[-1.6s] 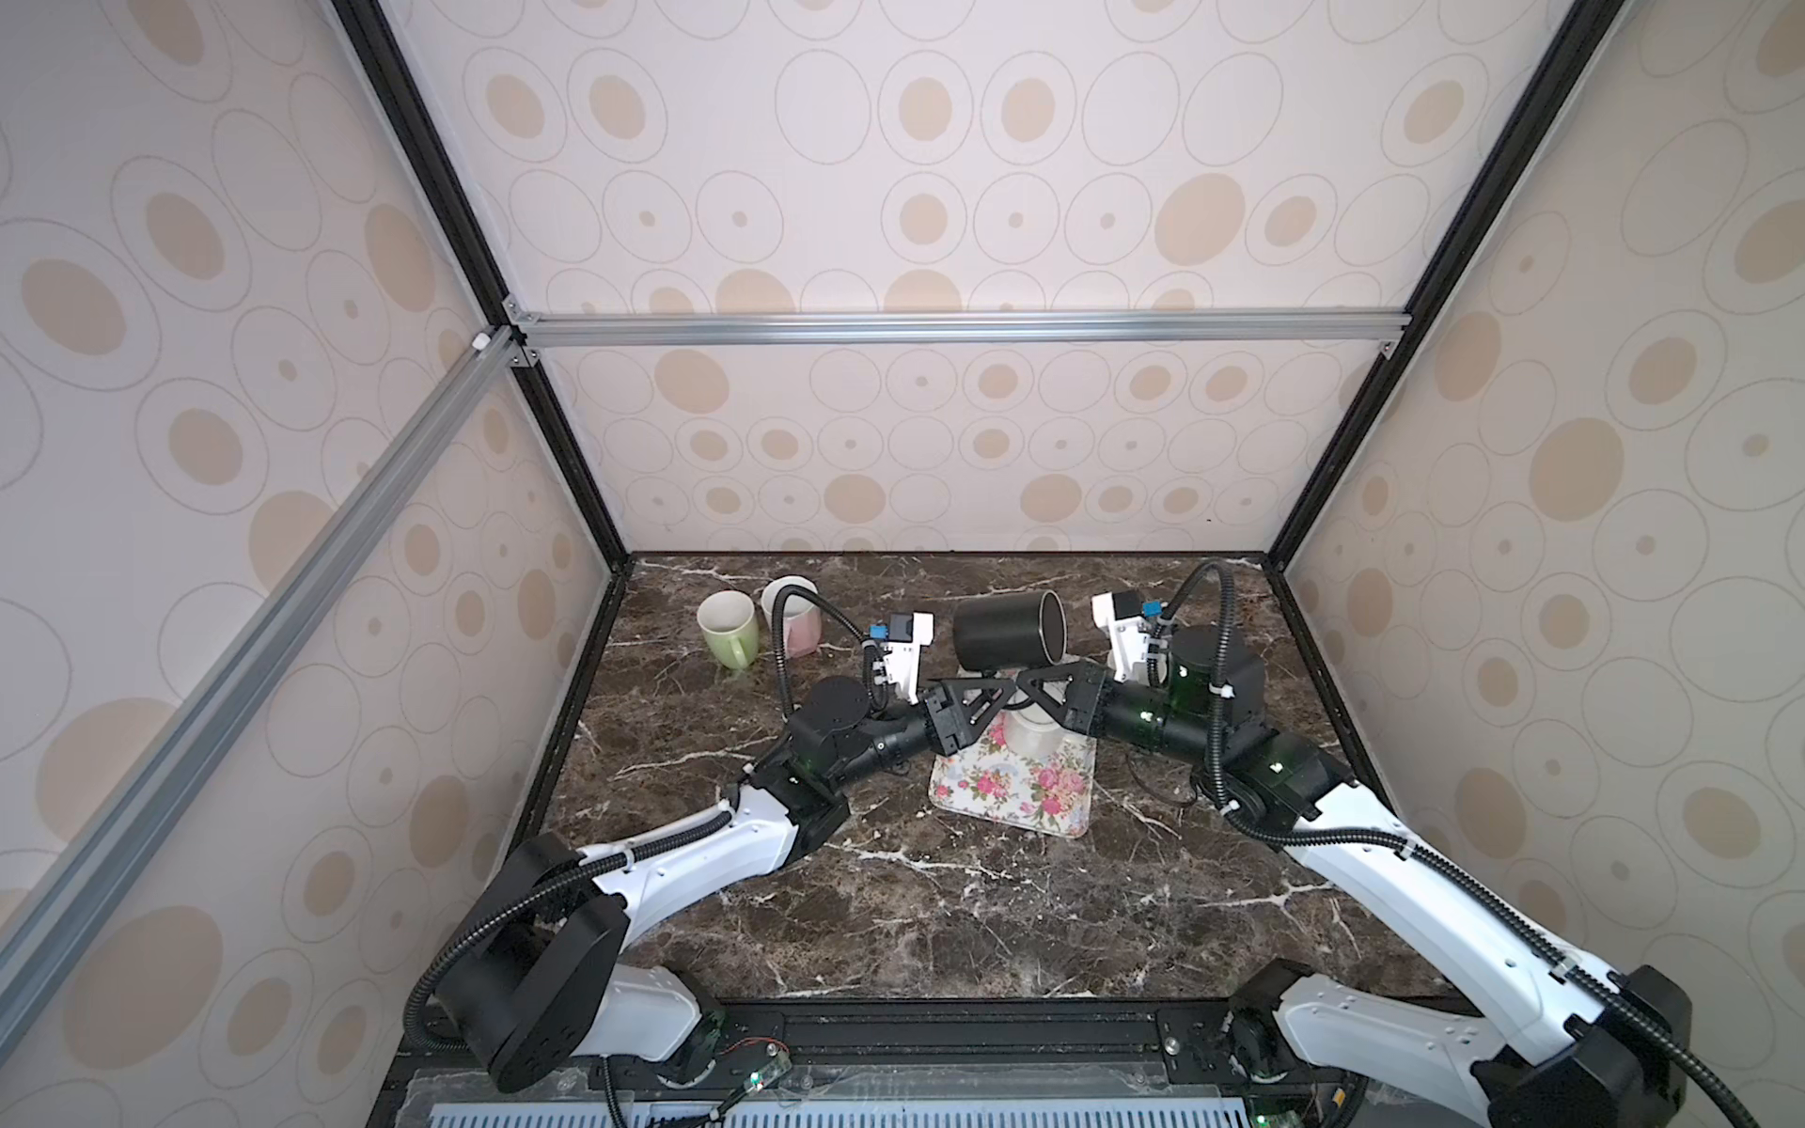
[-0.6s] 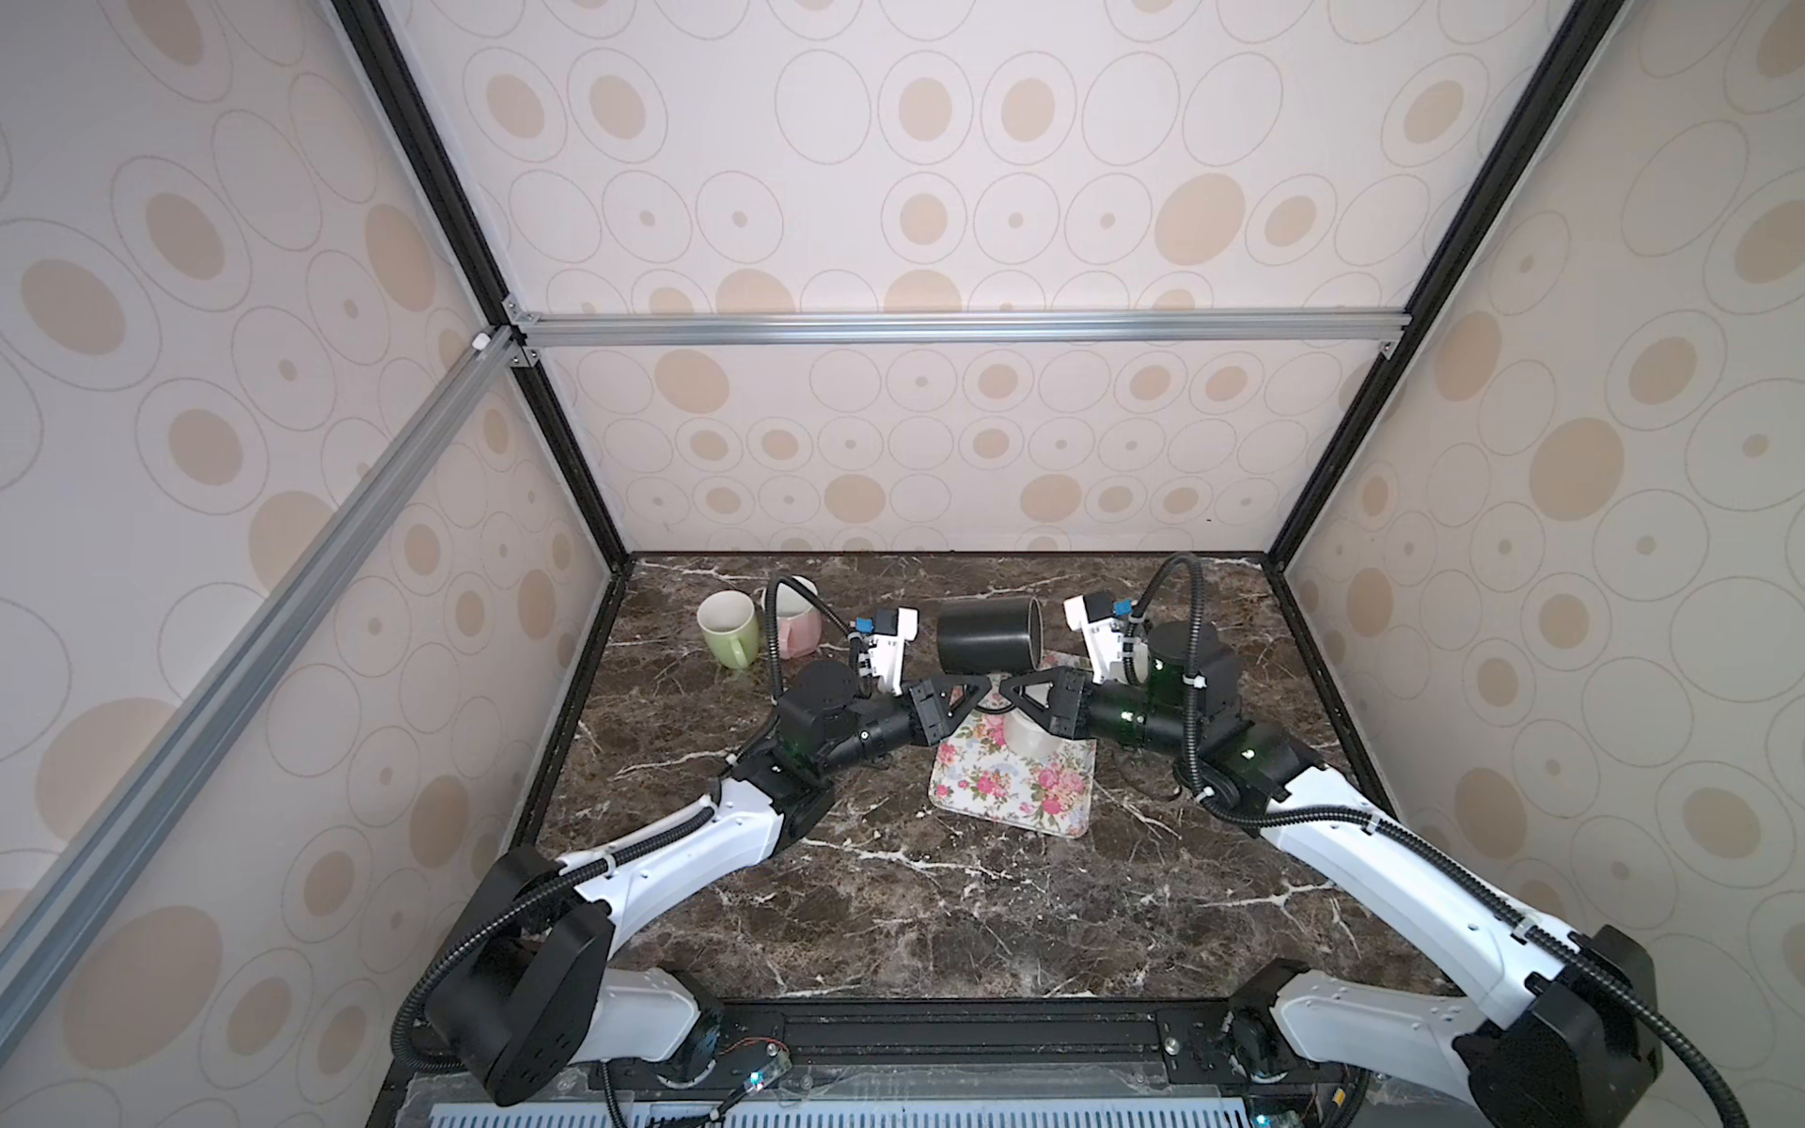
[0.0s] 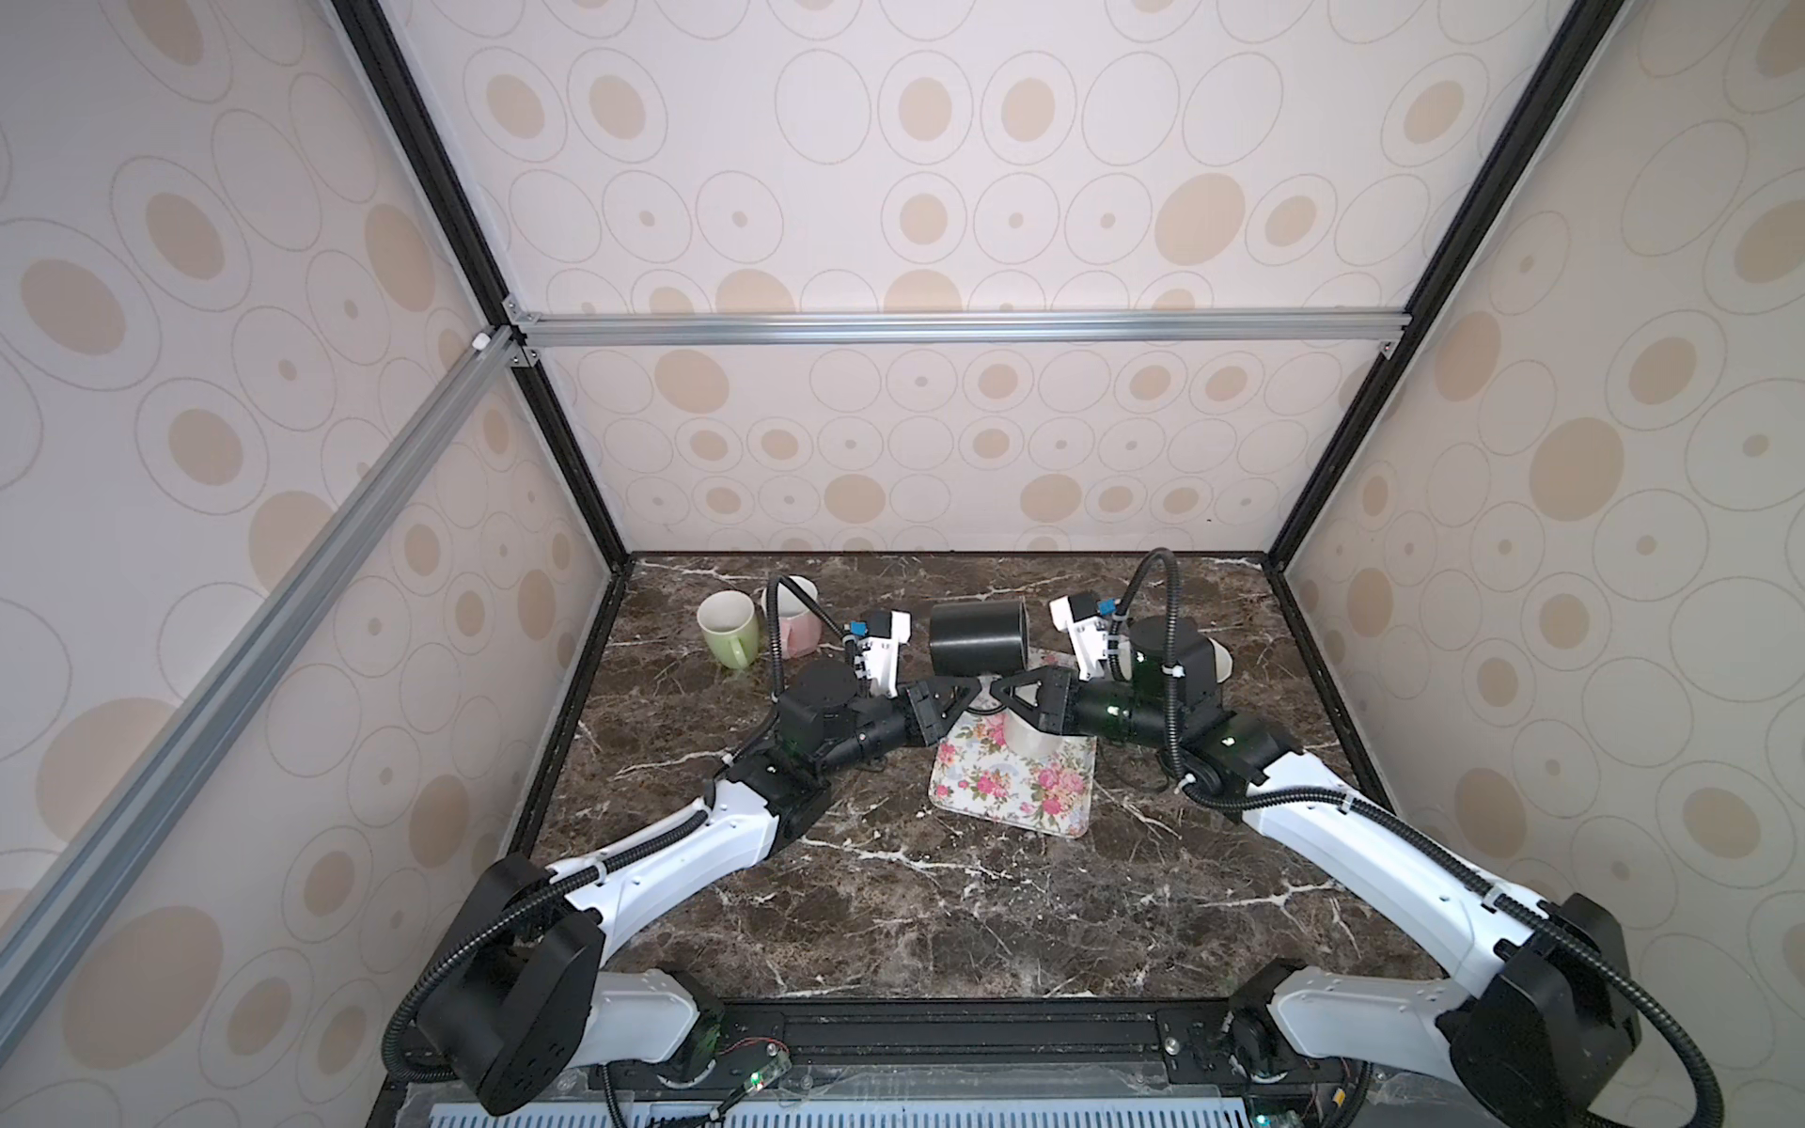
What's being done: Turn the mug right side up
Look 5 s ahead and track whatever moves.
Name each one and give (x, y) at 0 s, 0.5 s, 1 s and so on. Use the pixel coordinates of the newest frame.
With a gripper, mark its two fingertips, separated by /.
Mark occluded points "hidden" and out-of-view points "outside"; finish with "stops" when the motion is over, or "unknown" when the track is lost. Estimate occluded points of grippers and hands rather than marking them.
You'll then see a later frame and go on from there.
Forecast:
black mug: (979, 643) (976, 646) (973, 649) (947, 656) (901, 621) (880, 608) (873, 611) (861, 615) stops
robot's left gripper: (973, 688)/(981, 687) (973, 688)/(981, 687) (958, 693)/(968, 692) (928, 696)/(939, 695) (886, 640)/(899, 639) (872, 640)/(884, 641) (857, 630)/(870, 631) (839, 625)/(878, 627) (827, 620)/(891, 621) (828, 615)/(894, 615) (851, 629)/(921, 633)
robot's right gripper: (991, 689)/(998, 690) (986, 685)/(999, 688) (983, 684)/(1008, 689) (1004, 690)/(1036, 695) (1045, 713)/(1088, 717) (1071, 744)/(1122, 746) (1076, 760)/(1129, 762) (1075, 767)/(1130, 770) (1075, 776)/(1131, 780) (1083, 785)/(1141, 789) (1081, 803)/(1144, 807)

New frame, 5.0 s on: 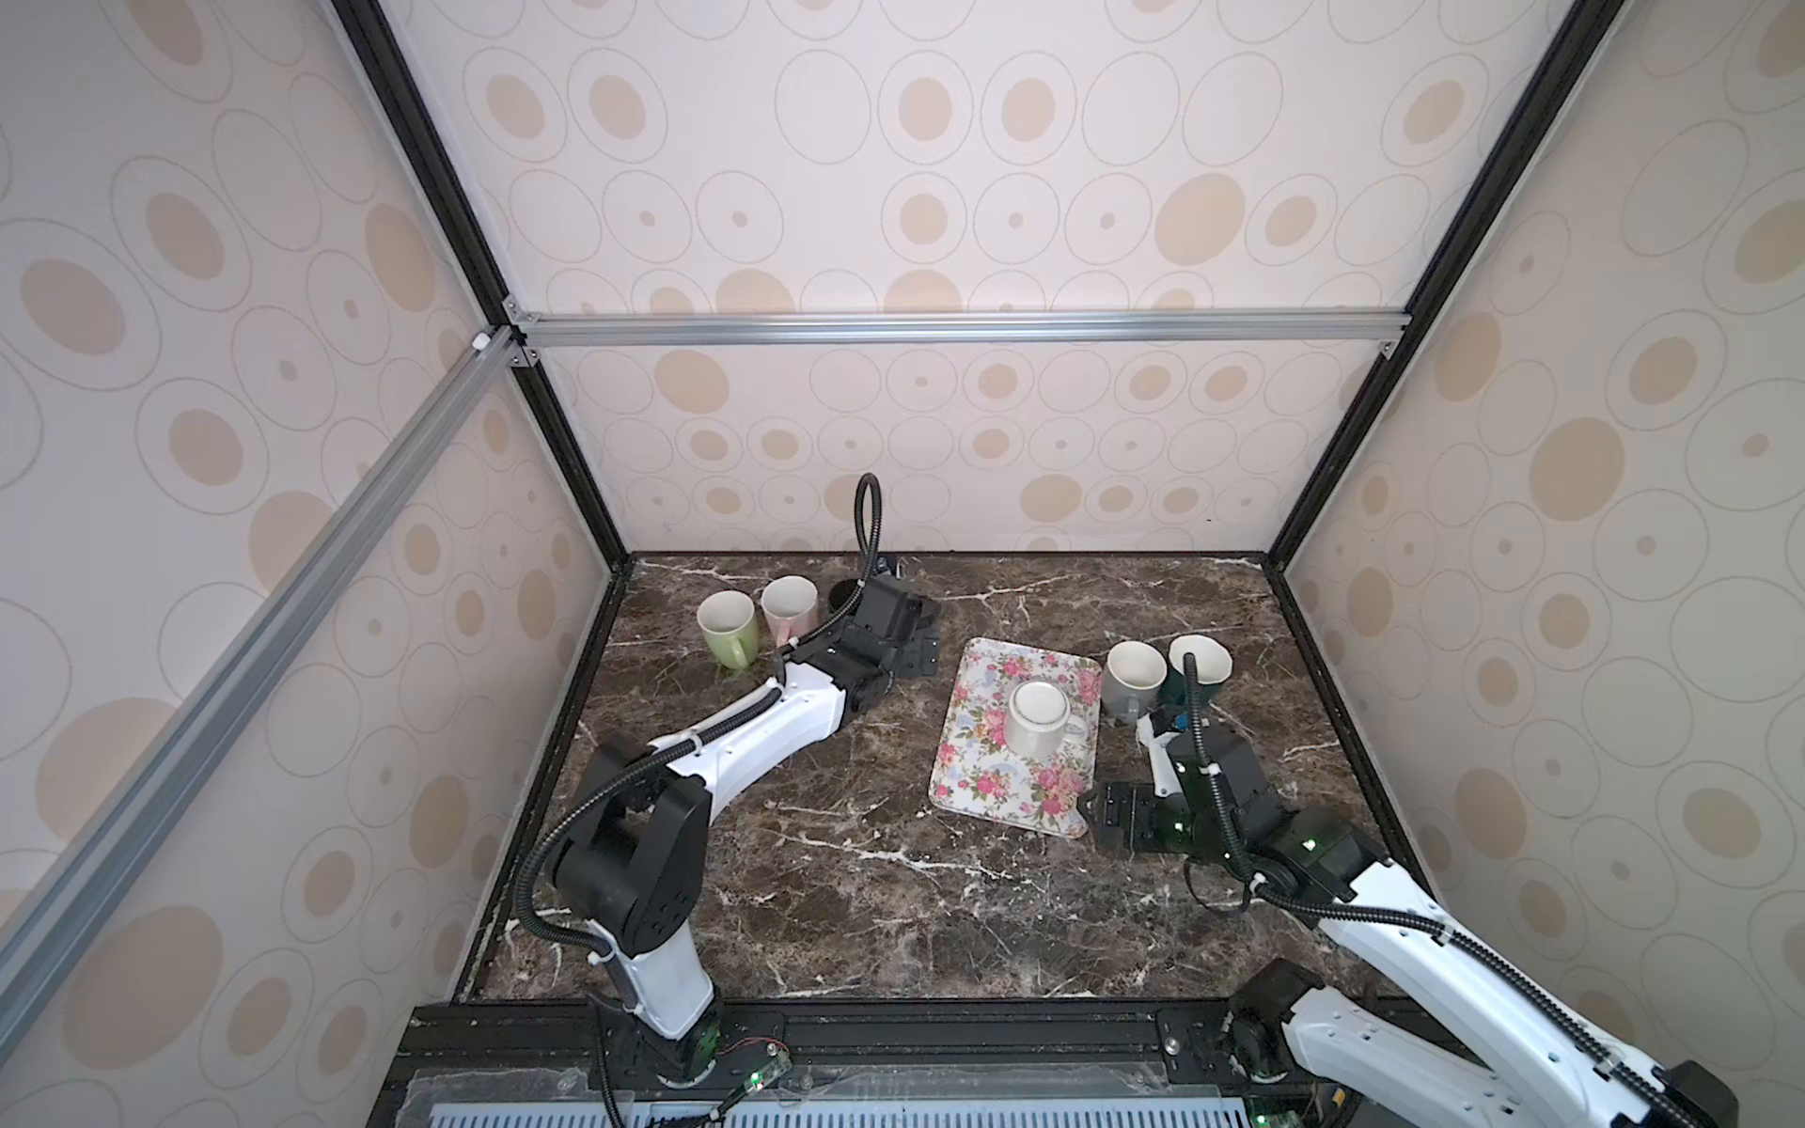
robot's left gripper: (851, 629)/(921, 633) (839, 660)/(912, 666) (837, 674)/(909, 684) (842, 687)/(912, 697) (853, 687)/(922, 697) (856, 690)/(924, 699) stops
robot's right gripper: (1081, 803)/(1144, 807) (1077, 790)/(1144, 795) (1060, 764)/(1122, 769) (1046, 745)/(1097, 744) (1037, 731)/(1082, 725) (1030, 729)/(1078, 719) (1032, 720)/(1079, 710) (1021, 725)/(1062, 718) (1029, 743)/(1064, 735) (1034, 729)/(1055, 723) (1032, 732)/(1052, 725)

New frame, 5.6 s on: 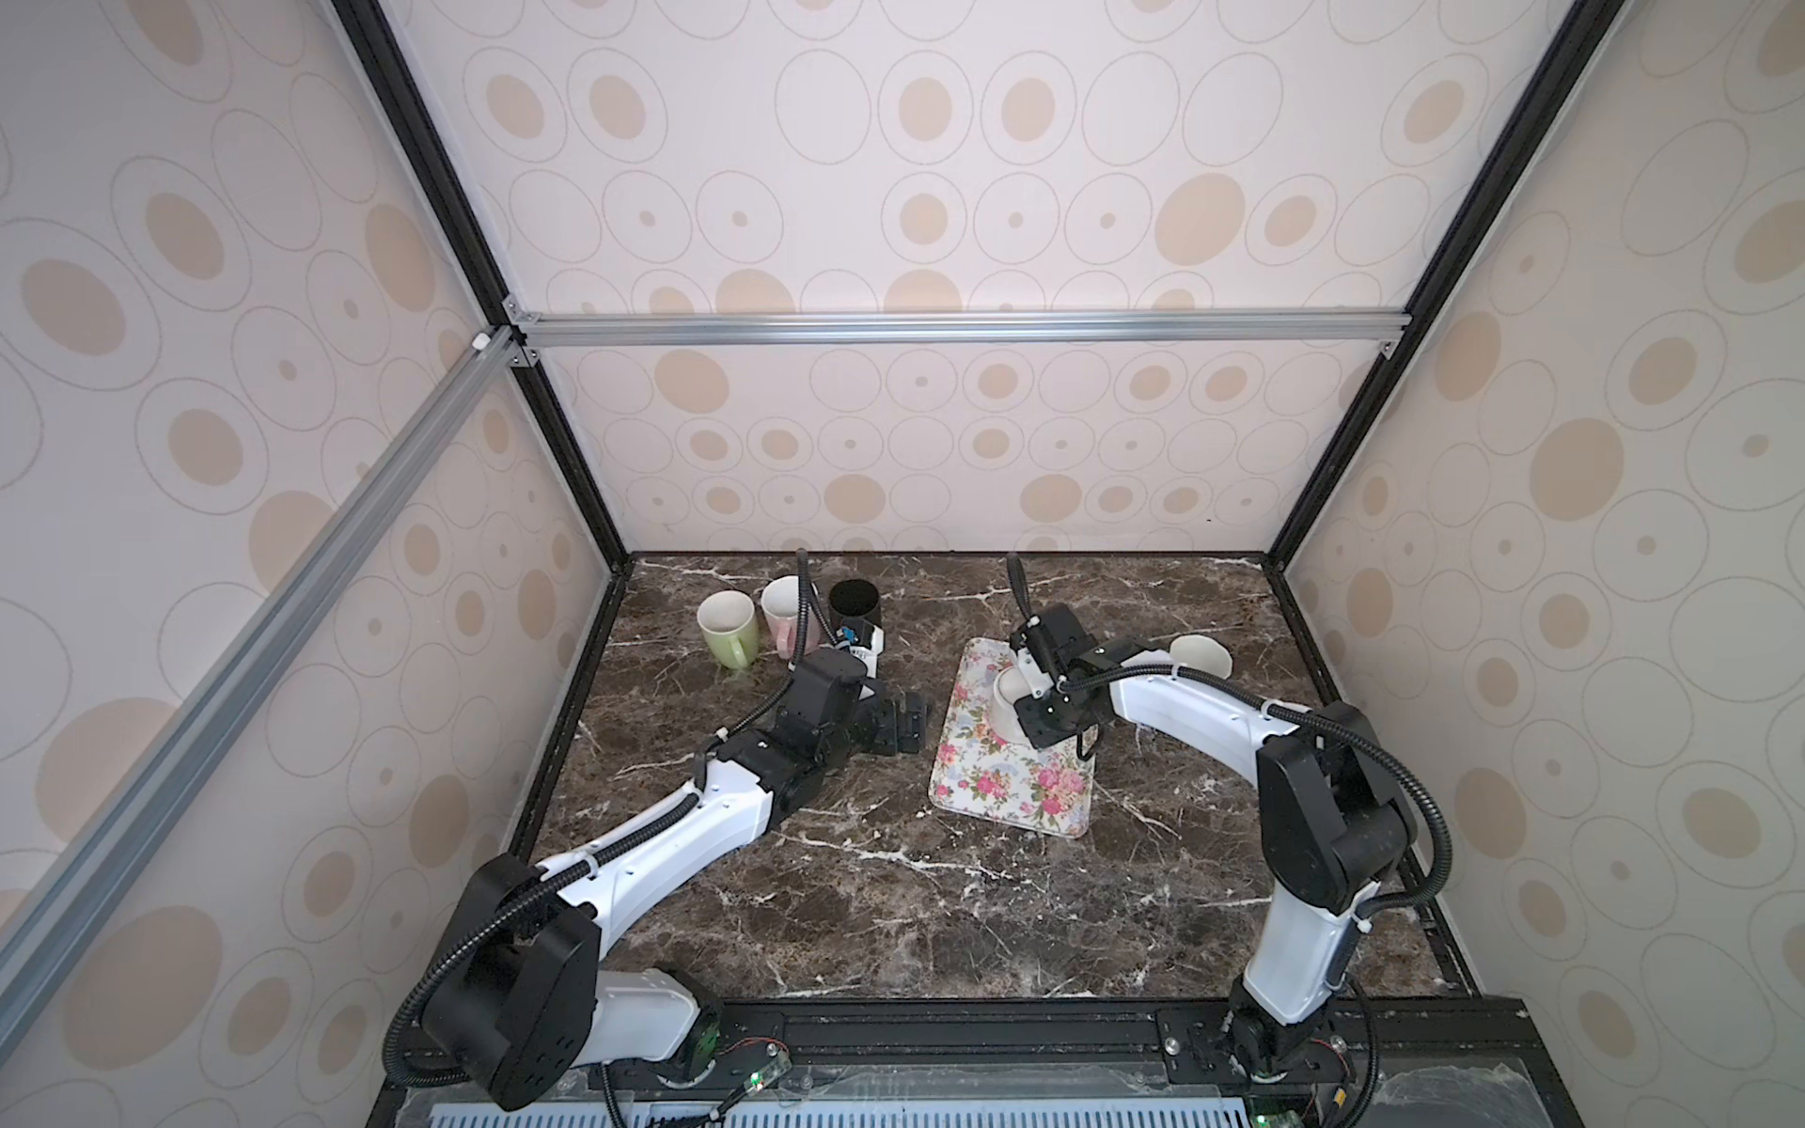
robot's left gripper: (865, 698)/(932, 704) (865, 698)/(932, 705) (866, 698)/(933, 705) (867, 696)/(934, 702) (873, 697)/(939, 702) (875, 697)/(940, 701) (875, 698)/(940, 702) (873, 702)/(938, 706) (873, 711)/(936, 711) (881, 743)/(935, 736) (904, 741)/(948, 731)

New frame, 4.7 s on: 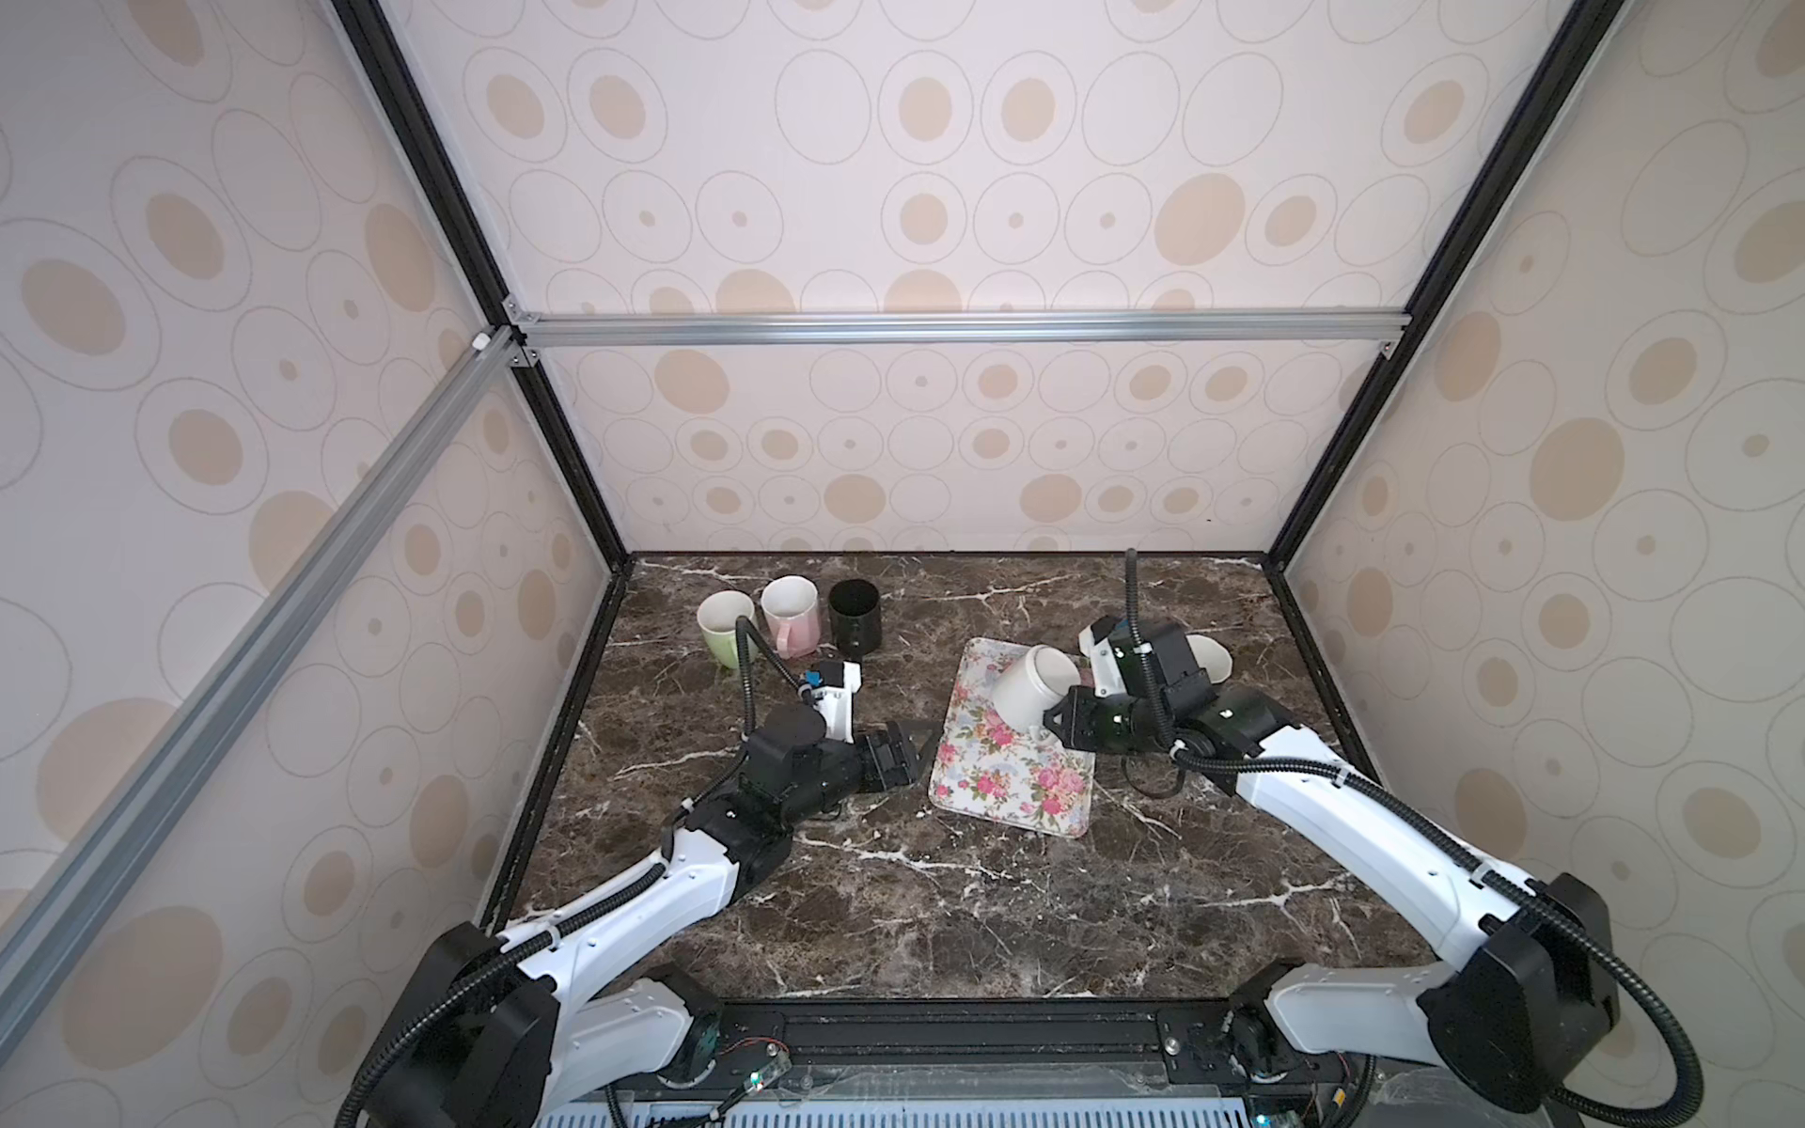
white mug with red interior: (1035, 688) (1032, 680) (1028, 660) (1021, 658) (1022, 653) (1024, 651) (1029, 649) (1035, 646) (1041, 638) stops
robot's left gripper: (891, 737)/(941, 730) (915, 743)/(956, 731) (956, 752)/(991, 739) (1001, 735)/(1019, 723) (1011, 727)/(1026, 715) (1019, 718)/(1032, 707) (1025, 711)/(1038, 700) (1030, 699)/(1042, 688) (1033, 690)/(1044, 680) stops
robot's right gripper: (1046, 719)/(1057, 721) (1045, 711)/(1055, 713) (1037, 692)/(1046, 695) (1031, 691)/(1039, 694) (1034, 685)/(1042, 688) (1032, 688)/(1039, 692) (1038, 686)/(1045, 690) (1041, 686)/(1048, 690) stops

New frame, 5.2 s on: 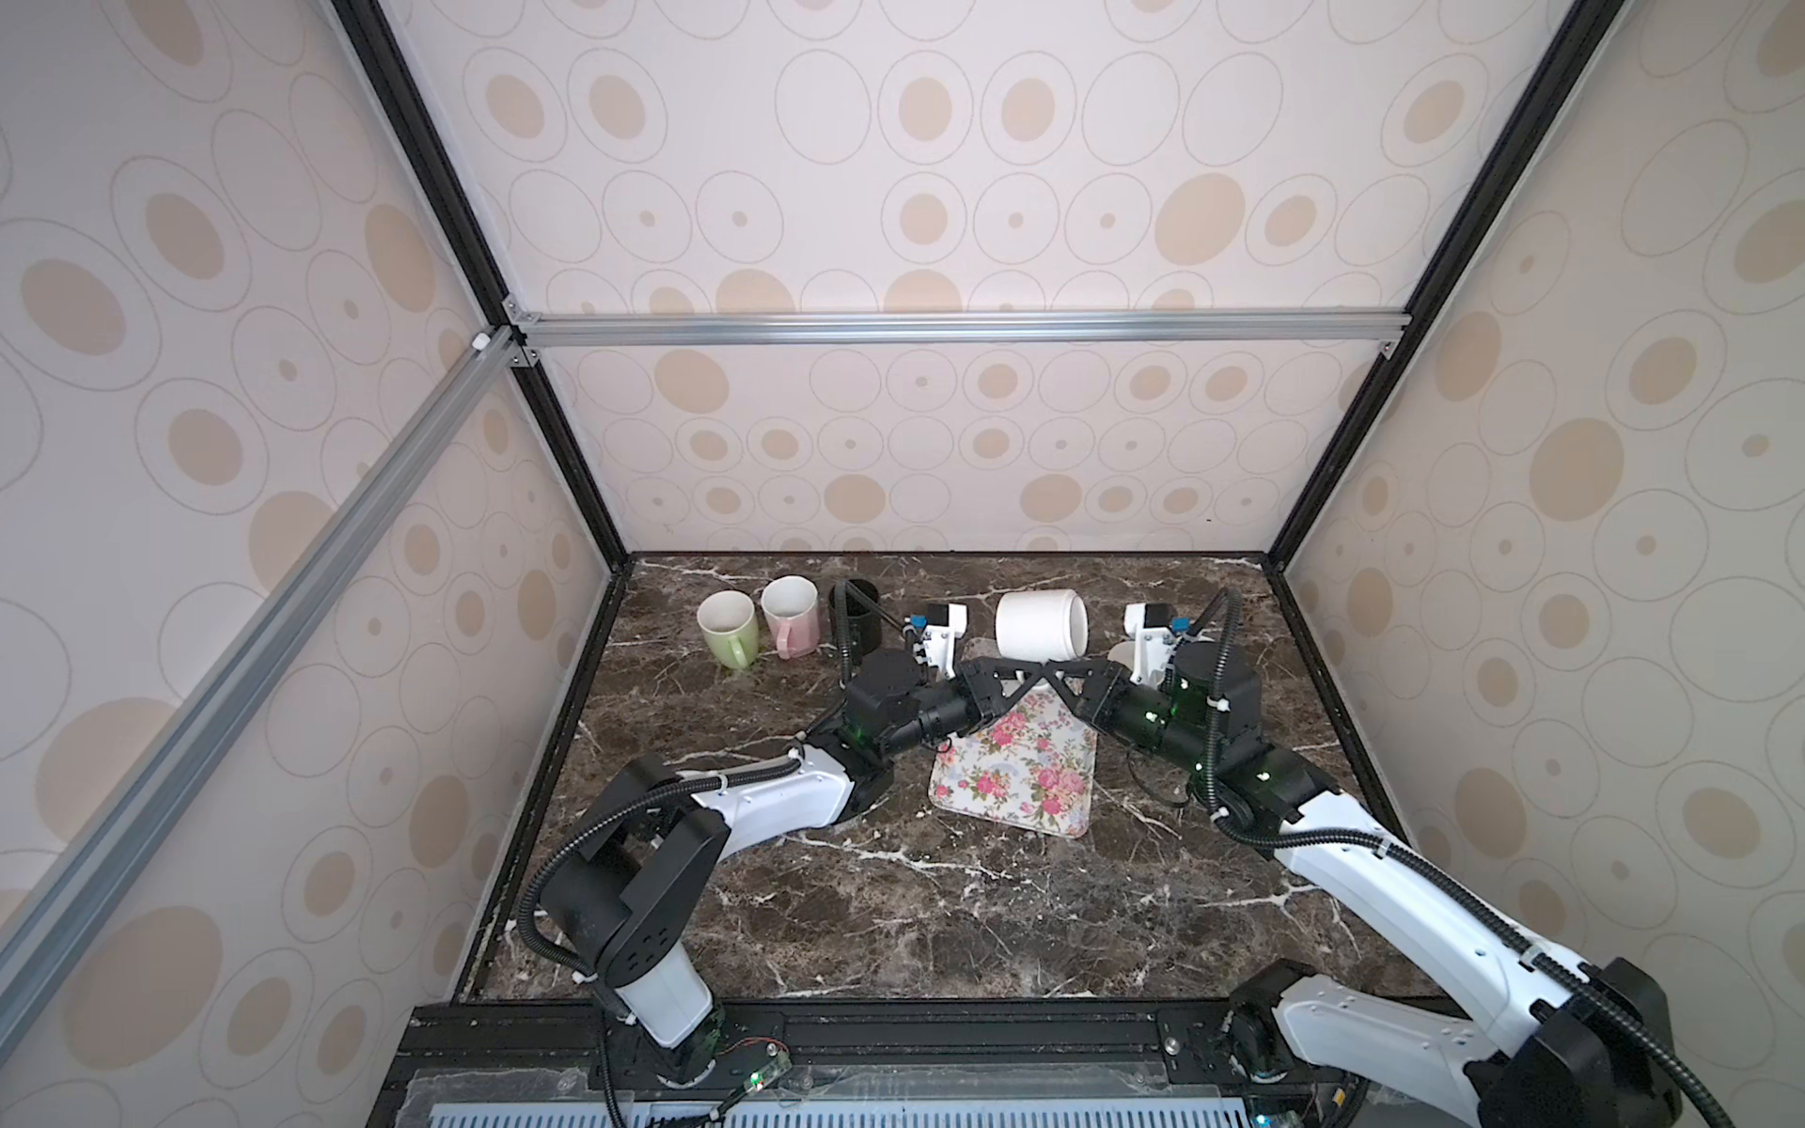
white mug with red interior: (1041, 629) (1040, 628) (1043, 626) (1049, 638) (1040, 648) (1005, 654) (951, 653) (894, 656) (841, 658) (796, 662) (762, 662)
robot's left gripper: (1036, 677)/(1043, 671) (1036, 672)/(1040, 667) (1033, 674)/(1038, 670) (1037, 686)/(1042, 682) (1021, 694)/(1028, 690) (988, 695)/(997, 692) (932, 692)/(942, 690) (872, 689)/(884, 686) (820, 697)/(832, 694) (780, 708)/(792, 704) (741, 715)/(754, 711)
robot's right gripper: (1044, 670)/(1050, 675) (1043, 667)/(1050, 672) (1042, 670)/(1049, 675) (1034, 682)/(1052, 694) (1040, 686)/(1062, 698) (1064, 694)/(1090, 705) (1079, 718)/(1120, 731) (1086, 737)/(1135, 749) (1090, 748)/(1141, 759) (1097, 759)/(1149, 769) (1096, 771)/(1148, 781)

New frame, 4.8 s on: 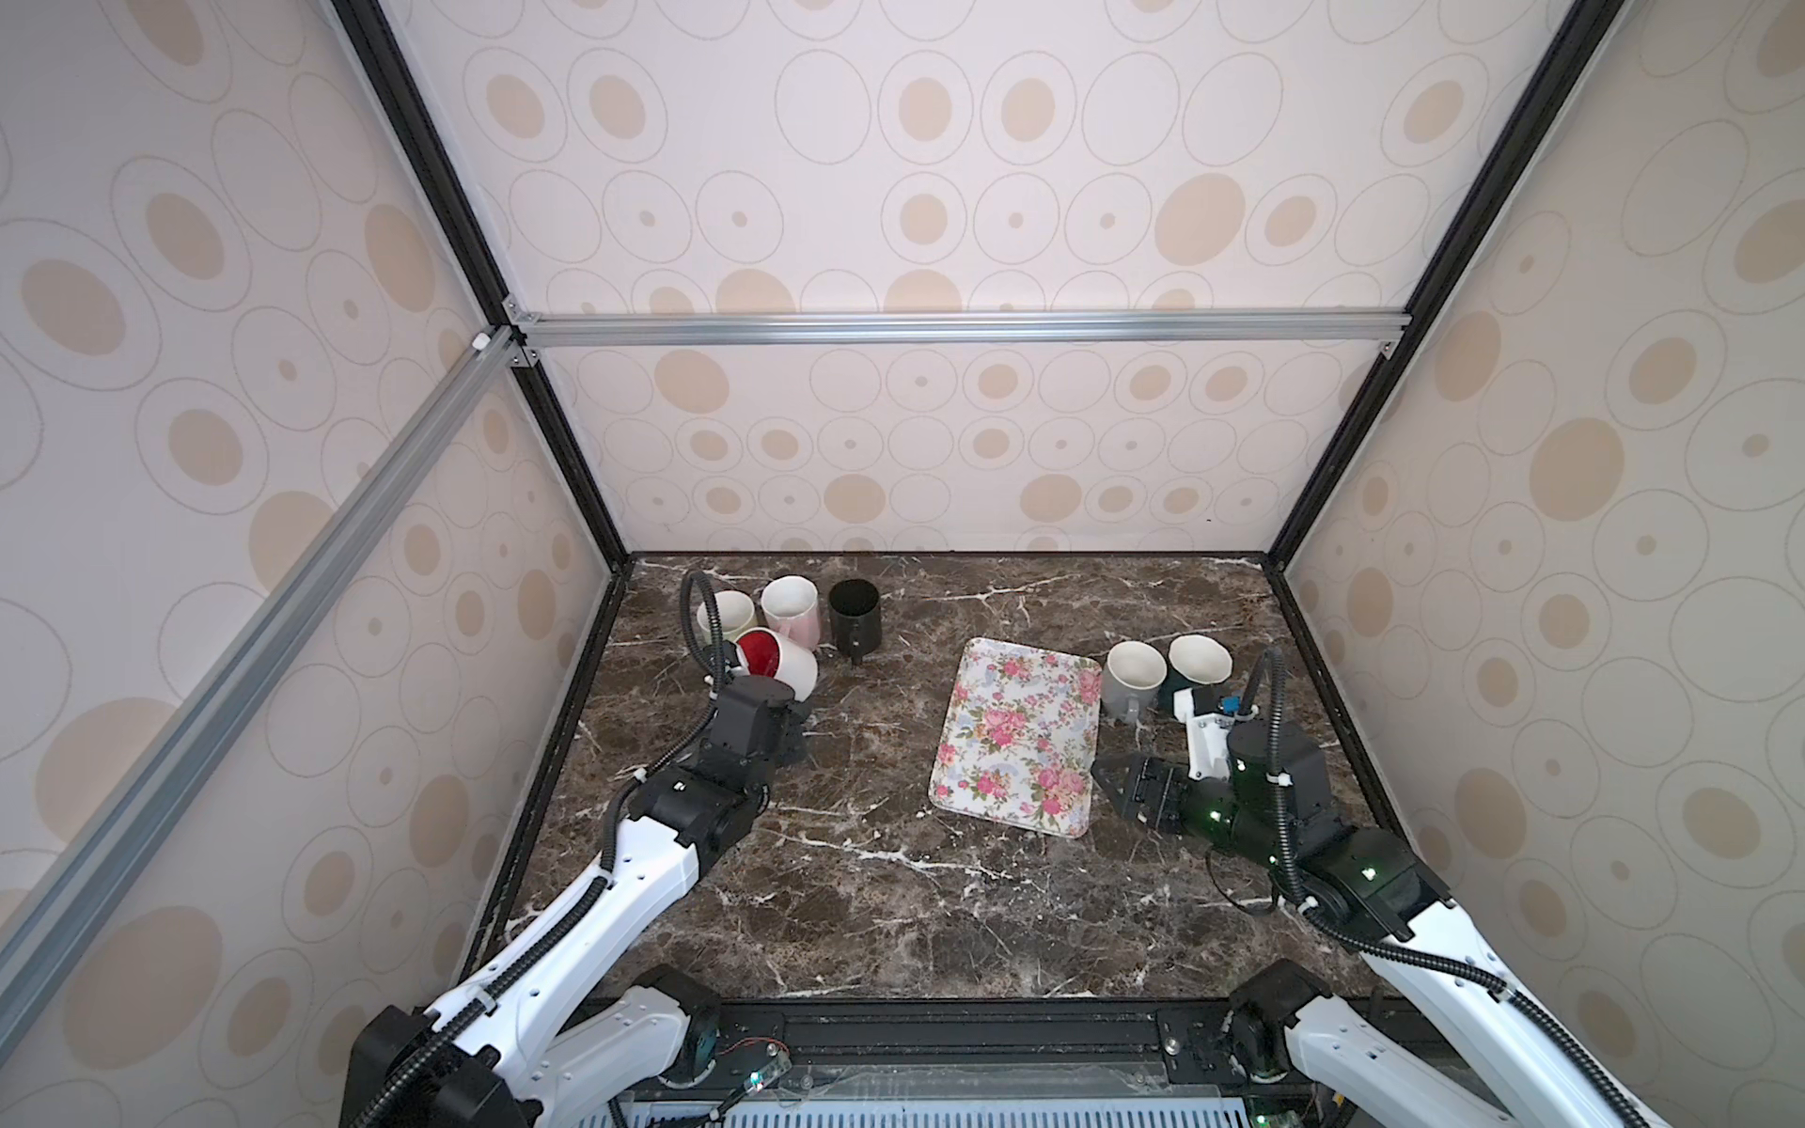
white mug with red interior: (776, 666) (742, 657) (692, 662) (671, 675) stops
robot's left gripper: (754, 713)/(767, 709) (717, 704)/(730, 699) (682, 708)/(695, 704) (671, 715)/(682, 710) (671, 712)/(682, 707) (667, 714)/(679, 710) (668, 710)/(680, 706) (661, 709)/(687, 698) (654, 709)/(693, 692) (634, 707)/(703, 674) (646, 713)/(719, 690)
robot's right gripper: (1096, 766)/(1148, 776) (1094, 776)/(1148, 784) (1095, 782)/(1150, 788) (1093, 777)/(1150, 785) (1094, 762)/(1151, 772) (1095, 759)/(1151, 770) (1092, 759)/(1148, 774) (1095, 756)/(1153, 772) (1098, 754)/(1156, 771) (1119, 743)/(1184, 760) (1188, 728)/(1271, 751)

